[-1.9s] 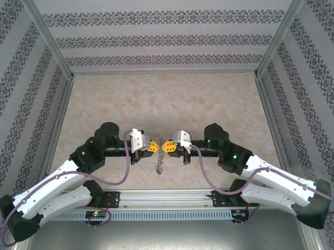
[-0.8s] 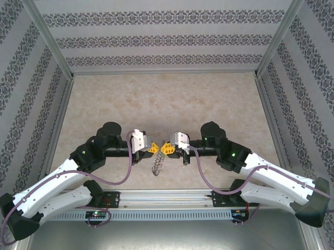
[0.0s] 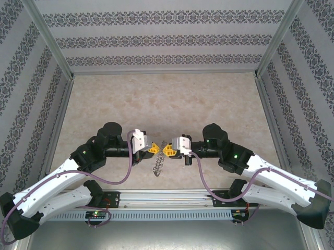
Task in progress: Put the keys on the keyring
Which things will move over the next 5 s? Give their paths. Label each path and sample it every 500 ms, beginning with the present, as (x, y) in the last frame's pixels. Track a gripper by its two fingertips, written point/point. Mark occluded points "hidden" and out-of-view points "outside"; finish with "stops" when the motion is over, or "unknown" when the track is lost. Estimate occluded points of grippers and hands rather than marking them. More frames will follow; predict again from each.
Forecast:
metal keyring holder with rings: (160, 158) (161, 155) (161, 154) (159, 157) (160, 158) (163, 157) (165, 157) stops
robot's left gripper: (159, 150)/(159, 150) (160, 146)/(160, 147) (160, 146)/(160, 146) (158, 149)/(159, 150) (159, 150)/(159, 150) (159, 145)/(159, 149) (164, 150)/(164, 151) (163, 153)/(163, 153) (165, 155)/(165, 156) stops
robot's right gripper: (163, 152)/(163, 152) (165, 155)/(165, 151) (172, 150)/(173, 145) (165, 151)/(166, 146) (161, 152)/(161, 148) (163, 148)/(163, 148) (167, 151)/(167, 151) (167, 153)/(167, 150) (168, 157)/(168, 152) (167, 157)/(167, 152) (168, 153)/(168, 153)

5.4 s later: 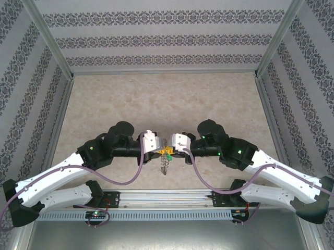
robot's right gripper: (166, 151)/(166, 151) (167, 154)/(168, 149) (168, 157)/(168, 152) (168, 158)/(168, 152) (167, 153)/(167, 153) (166, 150)/(166, 150) (168, 155)/(169, 147) stops

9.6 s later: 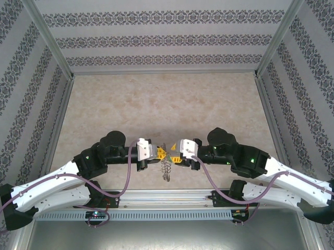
metal keyring holder with rings: (165, 162) (166, 162) (165, 163) (166, 163) (166, 163) (164, 165) (163, 165) (162, 166) stops
key with green tag: (169, 159) (167, 158) (167, 158) (167, 159) (168, 159) (167, 161) (166, 162) (165, 163) (165, 163) stops
robot's right gripper: (171, 158)/(172, 150) (169, 156)/(169, 152) (168, 154)/(168, 154) (168, 158)/(169, 154) (171, 162)/(172, 155) (169, 158)/(169, 157) (167, 157)/(167, 157) (166, 159)/(166, 159) stops

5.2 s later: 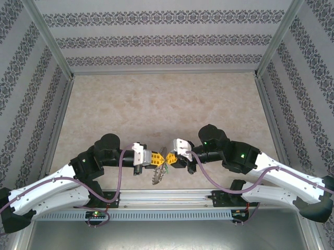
key with green tag: (165, 166) (165, 167) (166, 167) (167, 165) (168, 160) (167, 159) (166, 161) (165, 157) (166, 156) (165, 159) (165, 159)
robot's right gripper: (166, 162)/(166, 162) (166, 162)/(166, 162) (165, 162)/(165, 162) (169, 160)/(169, 159) (170, 163)/(170, 152) (168, 162)/(168, 153) (167, 157)/(167, 157) (166, 151)/(166, 151) (164, 153)/(164, 153) (164, 156)/(165, 152) (170, 165)/(171, 152)

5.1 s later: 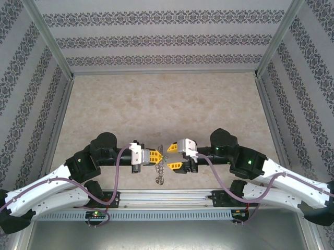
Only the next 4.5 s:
metal keyring holder with rings: (160, 165) (162, 165) (165, 162) (164, 160) (164, 164) (163, 165) (164, 162) (166, 158) (164, 161) (161, 163)
robot's left gripper: (162, 158)/(162, 158) (163, 158)/(163, 159) (164, 153)/(164, 156) (164, 153)/(165, 153) (162, 156)/(162, 157) (164, 158)/(164, 159) (164, 158)/(164, 158) (162, 148)/(163, 154) (163, 151)/(163, 155) (161, 154)/(161, 155)
robot's right gripper: (167, 165)/(168, 152) (164, 159)/(164, 154) (166, 155)/(166, 155) (167, 153)/(167, 153) (170, 161)/(170, 154) (166, 162)/(166, 154) (165, 158)/(165, 158) (166, 153)/(166, 153) (166, 154)/(166, 154) (166, 158)/(166, 152)

